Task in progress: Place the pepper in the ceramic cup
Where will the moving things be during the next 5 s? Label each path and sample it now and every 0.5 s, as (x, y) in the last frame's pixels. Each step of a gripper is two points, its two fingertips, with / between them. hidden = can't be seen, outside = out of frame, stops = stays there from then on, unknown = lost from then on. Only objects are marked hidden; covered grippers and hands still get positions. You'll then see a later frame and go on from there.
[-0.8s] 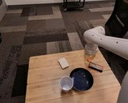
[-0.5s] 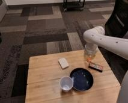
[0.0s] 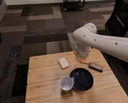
orange pepper: (79, 57) (88, 63) (85, 63) (82, 64) (76, 68) (73, 71) (71, 74) (75, 79) (77, 82) (71, 81) (64, 80)
robot's right gripper: (81, 61)/(84, 59) (91, 67)/(95, 64) (91, 67)/(95, 64) (84, 68)/(87, 64) (79, 72)/(81, 67) (78, 73)/(80, 68) (74, 78)/(75, 72) (83, 82)/(83, 76) (82, 84)/(82, 79) (78, 80)/(77, 75) (70, 81)/(69, 76)

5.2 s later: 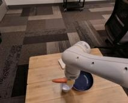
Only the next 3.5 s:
orange pepper: (63, 81) (60, 82) (60, 83) (60, 83) (60, 83) (60, 83) stops
robot's right gripper: (69, 82)/(68, 77) (66, 84)/(65, 78) (66, 84)/(66, 79) (66, 84)/(66, 79) (66, 84)/(66, 79) (67, 84)/(66, 79) (67, 84)/(67, 79) (68, 90)/(66, 73)

